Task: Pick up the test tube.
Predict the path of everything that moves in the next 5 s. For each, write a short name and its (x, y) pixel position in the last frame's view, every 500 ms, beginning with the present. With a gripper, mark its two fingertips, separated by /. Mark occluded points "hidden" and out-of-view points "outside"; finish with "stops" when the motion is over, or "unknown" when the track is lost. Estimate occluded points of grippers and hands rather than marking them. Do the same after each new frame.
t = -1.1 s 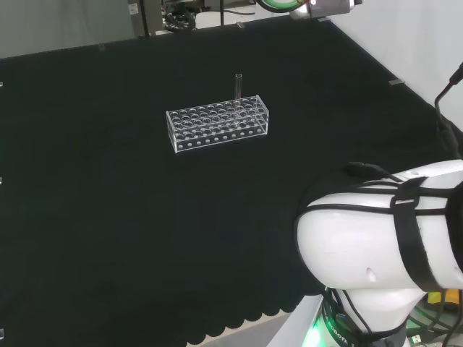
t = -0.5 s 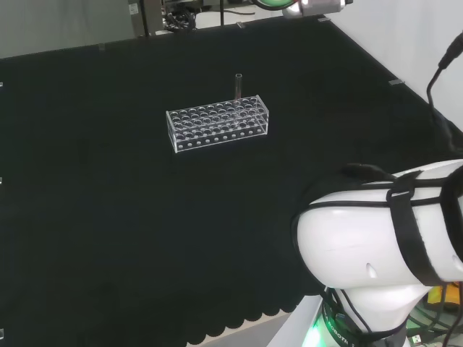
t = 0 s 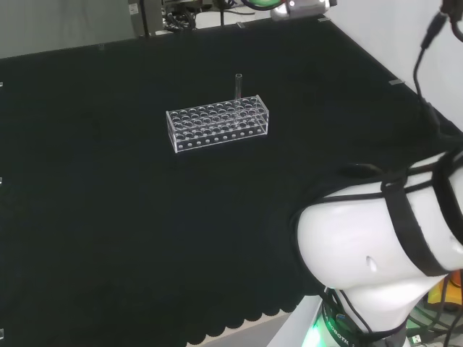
robot gripper: (221, 6)/(263, 0) (208, 12)/(250, 3) (207, 27)/(250, 16) (216, 48)/(256, 36) (221, 64)/(259, 50) (226, 74)/(261, 60) (232, 79)/(263, 63) (235, 83)/(264, 67) (232, 87)/(261, 71) (229, 92)/(257, 76) (230, 96)/(253, 82)

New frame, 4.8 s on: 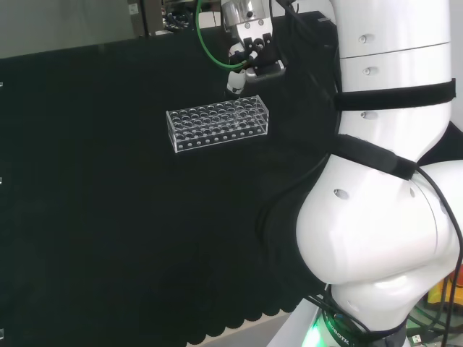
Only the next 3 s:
clear glass test tube: (237, 99) (236, 99) (235, 100) (234, 100) (233, 87) (233, 75) (232, 63)
robot gripper: (230, 96)/(255, 80) (231, 96)/(250, 84) (232, 95)/(244, 87) (232, 95)/(239, 90) (232, 83)/(238, 79) (231, 71)/(237, 67) (230, 59)/(237, 56)

